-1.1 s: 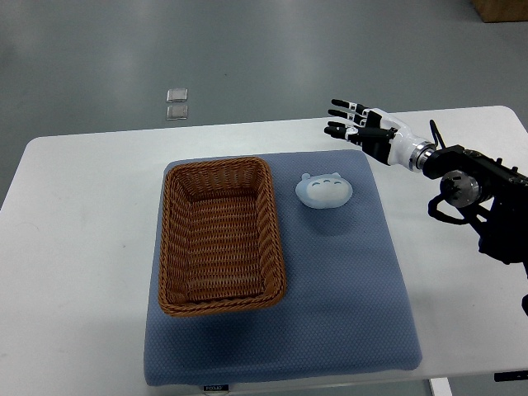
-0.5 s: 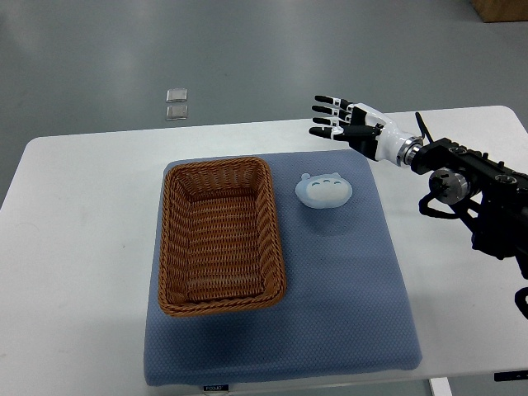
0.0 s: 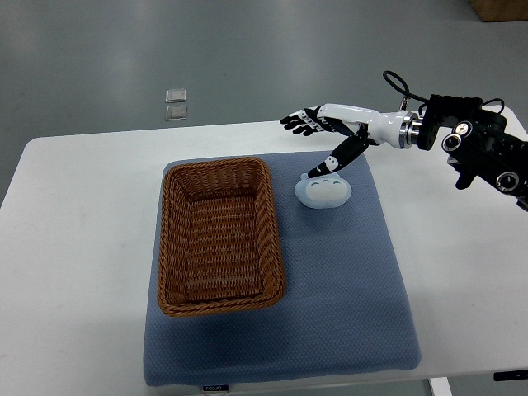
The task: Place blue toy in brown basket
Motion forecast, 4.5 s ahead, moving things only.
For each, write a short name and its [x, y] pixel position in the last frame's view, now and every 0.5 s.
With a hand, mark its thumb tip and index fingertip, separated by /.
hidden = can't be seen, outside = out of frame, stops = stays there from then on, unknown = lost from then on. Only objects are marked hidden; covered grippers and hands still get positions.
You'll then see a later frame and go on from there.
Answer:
light blue plush toy: [323, 191] [324, 188] [324, 184] [325, 180] [286, 157] [233, 183] [217, 211] [214, 209] [211, 214] [210, 215]
white and black five-fingered robot hand: [309, 175]/[285, 126] [310, 180]/[290, 140] [312, 185]/[295, 155] [313, 191]/[300, 169] [275, 167]/[263, 144] [224, 195]/[209, 172] [215, 228]/[190, 194] [241, 209]/[206, 169] [285, 149]/[260, 144] [333, 136]/[312, 130]

